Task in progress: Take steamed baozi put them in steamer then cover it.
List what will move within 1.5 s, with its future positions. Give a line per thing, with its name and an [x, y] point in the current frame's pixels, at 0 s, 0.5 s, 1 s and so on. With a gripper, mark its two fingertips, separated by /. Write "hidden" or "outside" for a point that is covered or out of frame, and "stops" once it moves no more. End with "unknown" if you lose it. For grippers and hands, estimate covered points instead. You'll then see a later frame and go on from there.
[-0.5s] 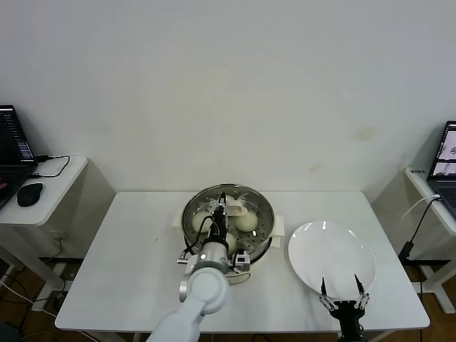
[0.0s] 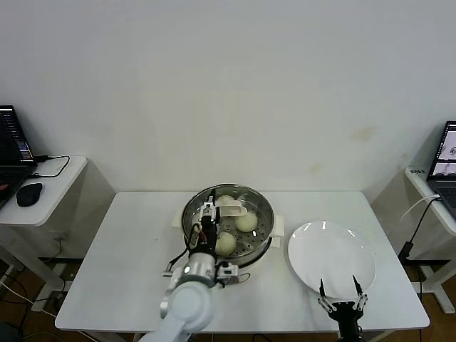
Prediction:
robot's left gripper: [215, 189]/[220, 205] [178, 212]/[205, 230] [137, 266]/[170, 271] [126, 289]/[159, 291]
robot's right gripper: [353, 276]/[323, 278] [349, 277]/[319, 280] [342, 284]/[312, 290] [333, 291]/[303, 297]

